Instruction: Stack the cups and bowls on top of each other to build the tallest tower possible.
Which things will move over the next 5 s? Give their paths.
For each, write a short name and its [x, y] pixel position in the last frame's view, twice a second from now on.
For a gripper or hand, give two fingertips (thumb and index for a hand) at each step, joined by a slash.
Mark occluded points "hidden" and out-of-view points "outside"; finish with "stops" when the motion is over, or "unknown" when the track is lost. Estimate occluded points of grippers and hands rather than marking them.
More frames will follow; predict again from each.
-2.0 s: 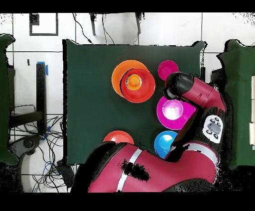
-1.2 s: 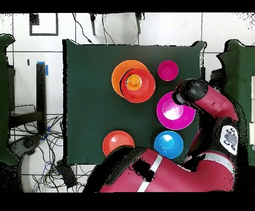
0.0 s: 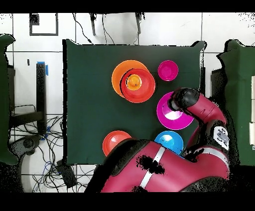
gripper: [177, 99]/[181, 105] [176, 99]/[180, 105] [174, 98]/[178, 104] [173, 96]/[177, 102] [172, 96]/[177, 102] [174, 91]/[179, 97] [174, 86]/[179, 92] [171, 89]/[175, 95] [170, 93]/[173, 97] [173, 94]/[174, 95] [173, 95]/[174, 95]

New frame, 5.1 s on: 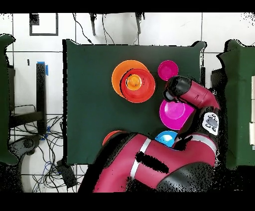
large magenta bowl: [179, 111] [184, 111] [185, 109] [186, 105] [184, 104] [188, 101] [187, 99] [183, 97] [187, 94] [187, 91] [184, 90]
gripper: [173, 94]/[174, 95] [173, 96]/[173, 96] [172, 96]/[172, 96] [171, 92]/[171, 92] [169, 90]/[169, 90] [172, 91]/[172, 91] [172, 91]/[172, 91] [169, 88]/[169, 88] [173, 82]/[173, 82] [174, 77]/[174, 77] [170, 76]/[170, 76]

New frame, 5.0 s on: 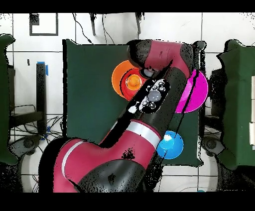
large magenta bowl: [184, 90] [184, 86] [184, 84] [175, 82] [160, 82] [152, 80] [148, 79] [143, 78] [141, 78] [141, 79] [139, 79]
gripper: [170, 76]/[170, 76] [169, 72]/[169, 72] [168, 70]/[168, 70] [159, 69]/[159, 69] [143, 69]/[143, 69] [138, 69]/[138, 69] [135, 66]/[135, 66] [131, 67]/[131, 67] [129, 67]/[129, 67] [129, 67]/[129, 67] [126, 68]/[126, 68]

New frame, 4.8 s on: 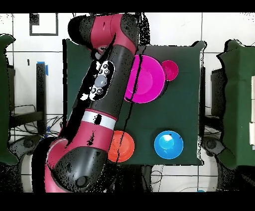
large magenta bowl: [140, 79] [137, 79] [135, 79] [135, 80] [134, 82] [133, 84] [133, 87] [134, 89] [133, 90] [123, 95] [120, 95]
gripper: [128, 68]/[128, 68] [125, 68]/[125, 68] [123, 69]/[123, 69] [123, 70]/[123, 70] [122, 71]/[122, 71] [121, 74]/[121, 74] [122, 76]/[122, 76] [124, 78]/[124, 78] [124, 78]/[125, 78] [122, 76]/[127, 80] [122, 75]/[128, 79]

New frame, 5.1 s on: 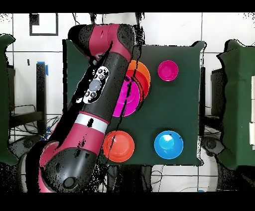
large magenta bowl: [120, 95] [142, 81] [143, 79] [140, 85] [137, 91] [131, 96] [137, 93] [153, 79] hidden hidden hidden
red bowl: [132, 86] [130, 86] [130, 85] hidden hidden hidden hidden [131, 80] [128, 84] stops
small orange cup: hidden hidden hidden hidden hidden hidden hidden [135, 78] [125, 88] [122, 86] [122, 86]
human hand: outside outside outside outside outside outside [200, 27]/[202, 32] outside outside [203, 62]/[207, 66] outside
gripper: [122, 75]/[128, 79] [125, 77]/[125, 77] [125, 77]/[125, 77] [126, 77]/[126, 77] [128, 75]/[133, 78] [133, 73]/[139, 77] [140, 67]/[146, 72] [158, 59]/[164, 64] [161, 62]/[167, 66] [158, 61]/[163, 65] [162, 55]/[167, 60]

